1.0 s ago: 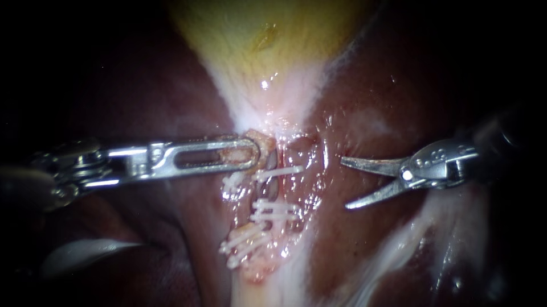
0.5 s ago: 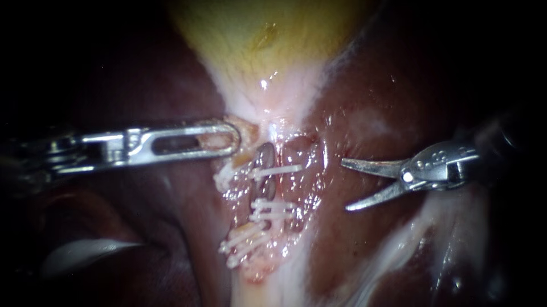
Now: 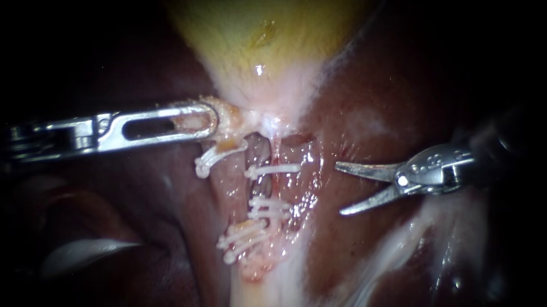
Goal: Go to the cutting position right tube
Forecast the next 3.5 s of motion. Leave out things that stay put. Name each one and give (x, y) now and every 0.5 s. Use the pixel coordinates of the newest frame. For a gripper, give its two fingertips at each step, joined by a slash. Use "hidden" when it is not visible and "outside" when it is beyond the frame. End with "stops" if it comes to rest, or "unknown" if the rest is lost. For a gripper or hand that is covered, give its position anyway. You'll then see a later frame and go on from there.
thin red tube with white clips: (275, 180) (274, 179) (274, 178) (273, 179) (269, 181) (259, 180) (254, 178) (254, 177)
right gripper: (335, 165)/(339, 212) (320, 156)/(309, 198) (296, 170)/(282, 202) (274, 180)/(253, 203) (252, 186)/(252, 214) (227, 185)/(236, 220) (213, 181)/(220, 217) (207, 176)/(211, 211)

